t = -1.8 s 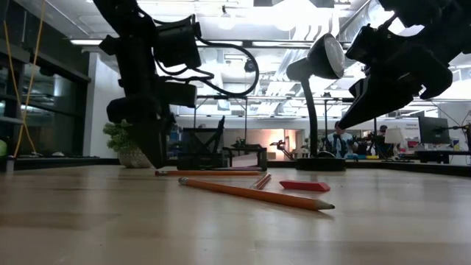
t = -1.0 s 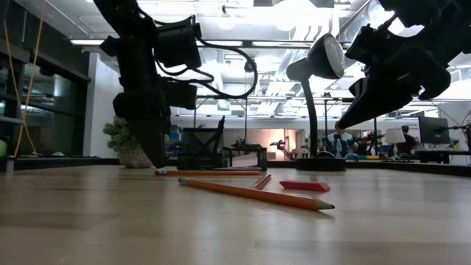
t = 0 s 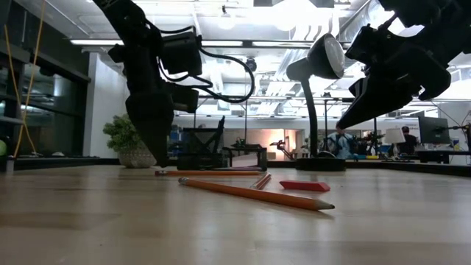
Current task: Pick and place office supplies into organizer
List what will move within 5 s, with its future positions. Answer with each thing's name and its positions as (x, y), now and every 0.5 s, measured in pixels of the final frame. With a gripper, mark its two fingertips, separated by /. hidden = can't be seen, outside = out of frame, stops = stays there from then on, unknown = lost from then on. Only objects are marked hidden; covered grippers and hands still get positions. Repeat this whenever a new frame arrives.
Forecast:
orange pencil: (210, 173) (210, 173) (210, 173) (210, 173) (210, 173) (210, 173) (214, 171) (223, 164) (232, 158) (228, 132) (221, 101)
robot's left gripper: (164, 168)/(163, 167) (158, 173)/(157, 172) (158, 175)/(156, 175) (158, 175)/(156, 175) (156, 176)/(152, 177) (158, 175)/(156, 176) (157, 179)/(156, 180) (157, 179)/(157, 179) (176, 160)/(176, 160) (189, 126)/(189, 126) (192, 90)/(192, 90)

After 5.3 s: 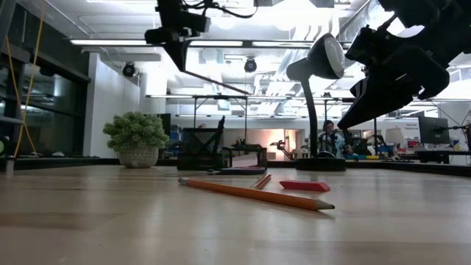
orange pencil: (216, 82) (198, 87) (190, 98) (191, 111) (194, 119) (195, 127) (197, 135) stops
robot's left gripper: (182, 72)/(182, 72) (167, 67)/(167, 67) (172, 72)/(172, 72) (177, 86)/(177, 86) (181, 94)/(181, 94) (187, 104)/(187, 104) (190, 99)/(180, 101) (196, 79)/(191, 80) (222, 44)/(218, 41) (204, 65)/(198, 63) (173, 96)/(170, 95)
robot's right gripper: (338, 128)/(338, 128) (338, 128)/(338, 128) (338, 128)/(338, 128) (338, 129)/(338, 129) (338, 129)/(338, 129) (339, 129)/(338, 129) (339, 129)/(339, 129) (341, 132)/(341, 132) (340, 131)/(340, 131) (331, 118)/(331, 119) (324, 118)/(323, 119)

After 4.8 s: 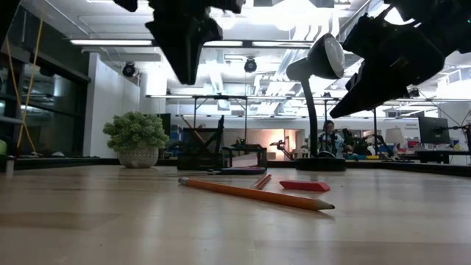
robot's left gripper: (190, 85)/(186, 84) (160, 92)/(158, 91) (130, 81)/(127, 81) (118, 55)/(116, 54) (121, 50)/(118, 49) (136, 37)/(134, 36) (137, 36)/(135, 35) stops
robot's right gripper: (330, 116)/(330, 116) (305, 124)/(306, 129) (273, 165)/(294, 172) (238, 151)/(256, 156) (227, 146)/(243, 152) (255, 158)/(276, 162) (249, 159)/(272, 164) (255, 161)/(277, 165) (254, 176)/(277, 179) (257, 177)/(274, 180) (255, 177)/(269, 180)

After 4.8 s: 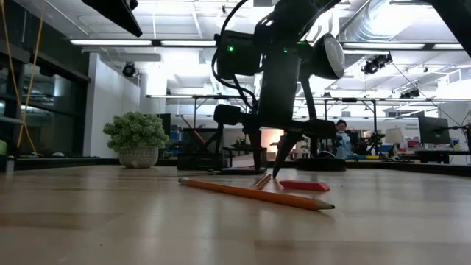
orange pencil: (261, 182) (270, 182) (278, 183) (280, 183) (272, 180) (256, 163) (237, 172) (229, 176) (229, 176) (229, 176) (233, 176)
robot's left gripper: (139, 35)/(138, 33) (140, 35)/(138, 34) (140, 35)/(138, 34) (140, 35)/(138, 34) (124, 43)/(121, 42) (114, 36)/(111, 35) stops
robot's right gripper: (255, 177)/(270, 180) (258, 178)/(269, 180) (265, 179)/(267, 179) (265, 179)/(266, 179) (256, 172)/(258, 172) (241, 133)/(241, 133) (225, 98)/(225, 98) (206, 123)/(218, 127) (201, 160)/(223, 164) (206, 173)/(224, 175) (212, 176)/(223, 177)

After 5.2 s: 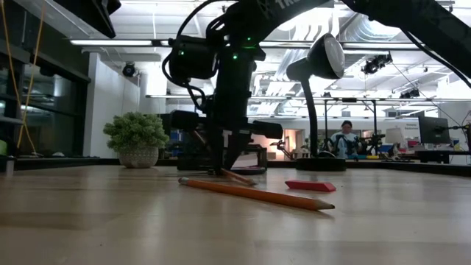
orange pencil: (238, 177) (241, 177) (237, 142) (220, 115) (194, 99) (205, 102) (197, 113) (200, 126) (199, 132) stops
robot's left gripper: (112, 37)/(110, 35) (113, 37)/(110, 36) (111, 34)/(108, 32) (105, 20)/(102, 18) (109, 9)/(107, 7) (117, 5)/(115, 4) outside outside outside outside (130, 11)/(130, 10)
robot's right gripper: (215, 176)/(222, 177) (217, 176)/(219, 176) (212, 147)/(213, 147) (203, 107)/(204, 107) (178, 78)/(179, 79) (185, 77)/(185, 78) (178, 88)/(178, 88) (175, 104)/(176, 105) (182, 113)/(184, 114) (179, 107)/(185, 111) (184, 81)/(189, 85)

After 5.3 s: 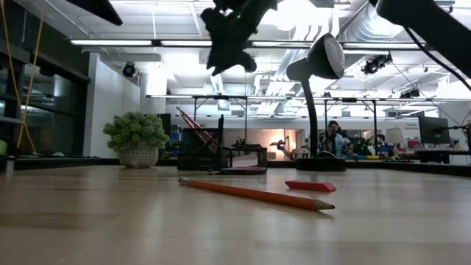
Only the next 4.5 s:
robot's left gripper: (121, 24)/(120, 24) (122, 33)/(120, 33) (135, 24)/(131, 22) outside outside outside outside outside stops
robot's right gripper: (201, 69)/(206, 74) (250, 59)/(254, 65) (260, 30)/(262, 29) (323, 102)/(326, 97) (333, 153)/(338, 155) (278, 146)/(291, 153) (285, 174)/(302, 176) (295, 184)/(311, 183) (303, 196)/(314, 194) (308, 196)/(315, 195)

